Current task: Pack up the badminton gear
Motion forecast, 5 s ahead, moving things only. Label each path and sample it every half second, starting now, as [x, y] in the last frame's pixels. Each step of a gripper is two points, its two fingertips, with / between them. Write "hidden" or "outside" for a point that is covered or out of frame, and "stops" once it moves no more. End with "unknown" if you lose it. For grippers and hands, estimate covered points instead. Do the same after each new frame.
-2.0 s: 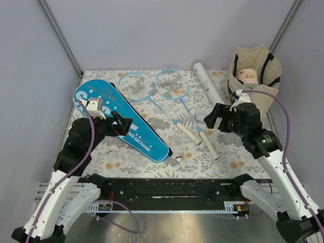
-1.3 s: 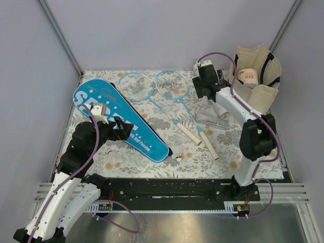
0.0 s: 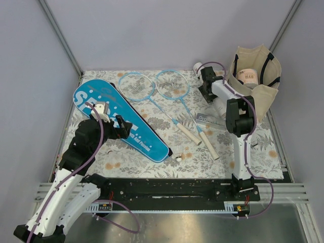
white shuttlecock tube: [211, 90] [205, 77] [185, 107] [176, 120] [174, 125] [174, 126] [174, 127] [173, 127] [174, 127] [184, 119] [201, 96]
clear plastic tube lid: [197, 65] [187, 45] [158, 75] [145, 92] [138, 100] [137, 102] [138, 103] [135, 104] [132, 104] [131, 107] [136, 122]
robot's left gripper: [114, 122]/[131, 123] [118, 118]/[134, 118] [124, 102]/[138, 103] [138, 98]/[146, 100] [139, 101]/[147, 103] [133, 99]/[143, 101] [141, 105]/[141, 105] [136, 105]/[136, 105] [129, 96]/[129, 96] [127, 104]/[127, 104] [141, 118]/[141, 118]
robot's right gripper: [212, 101]/[222, 95] [206, 92]/[217, 86] [190, 125]/[198, 116] [185, 140]/[189, 128] [186, 143]/[189, 132] [186, 144]/[189, 132] [187, 146]/[190, 134] [186, 144]/[189, 131] [188, 145]/[191, 132] [190, 136]/[197, 125] [200, 118]/[212, 112]

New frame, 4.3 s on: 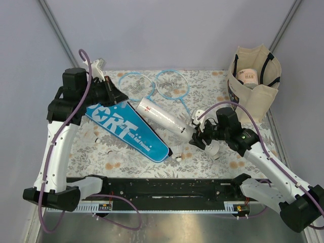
white shuttlecock tube: [178, 127] [196, 102] [207, 97] [211, 102] [218, 102] [215, 103] [209, 105] [190, 115] [180, 126] [178, 127] [177, 128]
clear plastic tube lid: [129, 101] [135, 117] [136, 130] [136, 130] hidden hidden hidden [136, 130] stops
white shuttlecock: [178, 153] [178, 153] [178, 153] [178, 153] [178, 153] [178, 154] [175, 148] [154, 111] [129, 90] [135, 100] [138, 107]
robot's left gripper: [127, 97]/[127, 97] [138, 115]/[138, 115] [142, 126]/[142, 126] [152, 128]/[162, 129] [170, 142]/[178, 145] [177, 149]/[181, 151] [178, 147]/[178, 147] [151, 106]/[151, 106] [126, 90]/[126, 90] [137, 105]/[137, 105] [137, 106]/[137, 106]
robot's right gripper: [189, 142]/[194, 130] [196, 120]/[207, 113] [203, 119]/[215, 114] [206, 123]/[218, 119] [210, 124]/[223, 120] [209, 125]/[221, 121] [206, 127]/[217, 121] [196, 136]/[205, 126] [195, 143]/[201, 130] [193, 142]/[198, 128] [194, 143]/[198, 129]

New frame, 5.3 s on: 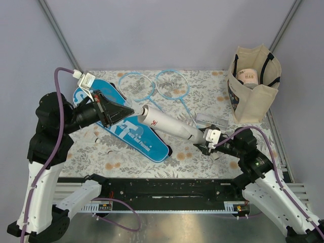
white shuttlecock tube: [177, 129] [177, 130] [173, 128] [171, 124] [172, 112] [172, 106] [172, 106] [170, 108] [164, 114] [154, 123] [145, 132]
robot's left gripper: [134, 108]/[134, 108] [140, 113]/[140, 113] [145, 115]/[145, 115] [130, 102]/[139, 107] [131, 100]/[142, 108] [161, 101]/[171, 108] [169, 100]/[178, 103] [172, 101]/[178, 103] [160, 102]/[166, 104] [143, 114]/[152, 119] [141, 126]/[150, 132]
robot's right gripper: [193, 144]/[198, 130] [192, 144]/[196, 130] [188, 141]/[191, 127] [185, 142]/[189, 128] [178, 131]/[184, 121] [171, 128]/[176, 122] [169, 128]/[174, 123] [170, 129]/[176, 124] [184, 123]/[193, 123] [220, 117]/[231, 122] [243, 128]/[251, 137]

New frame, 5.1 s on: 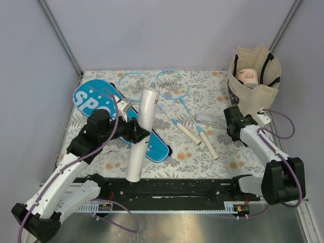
white shuttlecock: hidden [252, 141] [252, 141] [252, 141] hidden hidden hidden hidden [251, 136] [244, 121] [225, 99]
robot's left gripper: [141, 127]/[150, 132] [140, 127]/[148, 133] [140, 126]/[148, 133] [139, 128]/[147, 135] [138, 127]/[146, 134] [137, 127]/[146, 134] [137, 128]/[145, 136] [137, 128]/[145, 135] [136, 128]/[144, 135] [137, 128]/[146, 135] [146, 128]/[153, 137]
robot's right gripper: [245, 131]/[253, 141] [250, 128]/[256, 136] [247, 125]/[258, 130] [231, 132]/[243, 129] [233, 138]/[243, 132] [239, 139]/[248, 133] [242, 140]/[249, 136] [245, 143]/[249, 140] [249, 134]/[249, 134] [246, 117]/[246, 117] [230, 96]/[230, 96]

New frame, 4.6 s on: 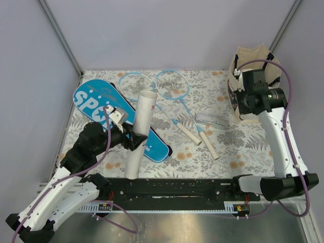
white shuttlecock tube: [140, 134] [148, 133] [154, 132] [155, 131] [145, 124] [136, 119] [136, 118] [136, 118] [142, 124] [147, 130] [150, 132]
white shuttlecock: [242, 115] [219, 93] [192, 105] [184, 110] [206, 159] [208, 160] [209, 160] [209, 160] [209, 148] [200, 116] [189, 113]
robot's left gripper: [138, 128]/[147, 135] [148, 126]/[155, 136] [154, 126]/[159, 138] [155, 125]/[160, 137] [143, 118]/[151, 129] [131, 113]/[143, 121] [131, 114]/[142, 122] [132, 114]/[143, 122] [138, 118]/[148, 128] [146, 126]/[152, 138] [151, 125]/[155, 139]
robot's right gripper: [244, 110]/[244, 110] [221, 88]/[221, 88] [195, 97]/[195, 97] [184, 106]/[184, 106] [189, 118]/[195, 118] [204, 144]/[211, 147] [213, 152]/[219, 161] [211, 157]/[213, 161] [210, 146]/[210, 146] [204, 106]/[204, 106] [188, 115]/[188, 115]

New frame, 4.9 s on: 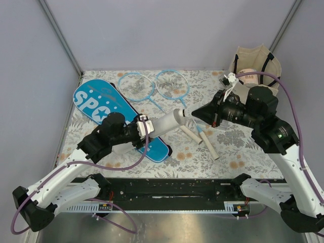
white shuttlecock tube: [149, 132] [150, 132] [150, 133] [150, 132] [158, 122] [158, 116] [154, 116] [150, 114] [149, 115] [156, 115] [176, 108]
robot's left gripper: [150, 125]/[154, 139] [152, 127]/[156, 140] [153, 127]/[156, 140] [151, 127]/[155, 139] [157, 117]/[164, 127] [157, 107]/[164, 115] [152, 106]/[160, 111] [148, 105]/[157, 108] [147, 107]/[155, 108] [144, 110]/[154, 111] [118, 111]/[135, 108]
robot's right gripper: [192, 112]/[192, 112] [181, 118]/[181, 118] [170, 122]/[170, 122] [177, 117]/[187, 110] [182, 125]/[191, 113] [166, 133]/[172, 122] [151, 132]/[159, 123] [145, 128]/[155, 124] [140, 129]/[150, 125] [143, 132]/[151, 127] [168, 119]/[178, 116]

